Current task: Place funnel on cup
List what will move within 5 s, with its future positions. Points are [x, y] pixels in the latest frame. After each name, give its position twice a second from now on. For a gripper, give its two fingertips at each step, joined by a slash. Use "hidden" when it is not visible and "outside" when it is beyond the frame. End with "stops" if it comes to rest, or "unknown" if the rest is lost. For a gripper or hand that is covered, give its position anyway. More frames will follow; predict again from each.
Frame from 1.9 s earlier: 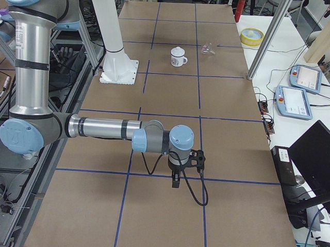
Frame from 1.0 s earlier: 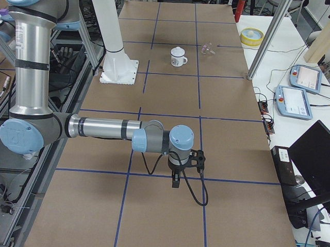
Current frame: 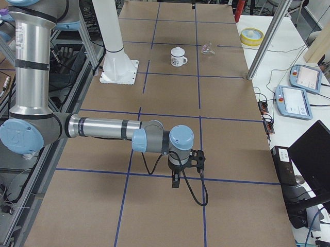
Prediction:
white cup lid: [178, 51] [178, 51] [178, 51] [178, 51] [178, 51] [178, 51] [178, 49] [179, 41] [180, 38] [181, 43] [181, 46]
robot's left gripper: [192, 7]/[192, 11] [188, 21]/[187, 26] [181, 36]/[180, 42] [179, 44]/[179, 50] [177, 47]/[177, 52] [177, 49]/[177, 52] [176, 48]/[176, 50] [178, 36]/[178, 39] [178, 35]/[178, 37] [179, 41]/[179, 43] [180, 43]/[180, 45]

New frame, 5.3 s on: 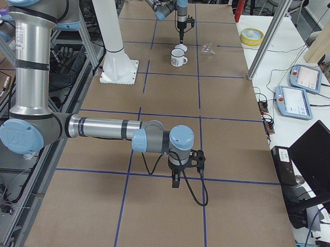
clear funnel: [207, 49] [207, 49] [207, 49] [207, 49] [207, 49] [204, 42] [201, 35] [196, 30] [182, 36] [173, 42] [175, 46]
robot's left gripper: [180, 41]/[180, 45] [185, 36]/[187, 41] [196, 38]/[204, 40] [203, 45]/[211, 44] [205, 48]/[213, 48] [210, 48]/[211, 48] [212, 38]/[212, 38] [200, 28]/[201, 28] [184, 37]/[184, 37] [175, 47]/[175, 47] [177, 51]/[177, 51]

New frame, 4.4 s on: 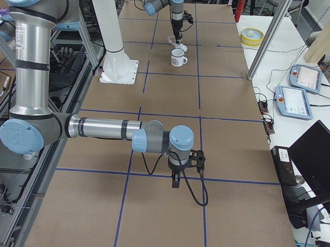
clear funnel: [173, 41] [174, 45] [176, 49] [177, 52] stops
robot's left gripper: [176, 45]/[176, 45] [176, 50]/[176, 50] [177, 52]/[178, 54] [176, 47]/[179, 54] [184, 35]/[186, 41] [196, 13]/[195, 19] outside/[190, 3] outside/[185, 0] outside/[184, 2] stops

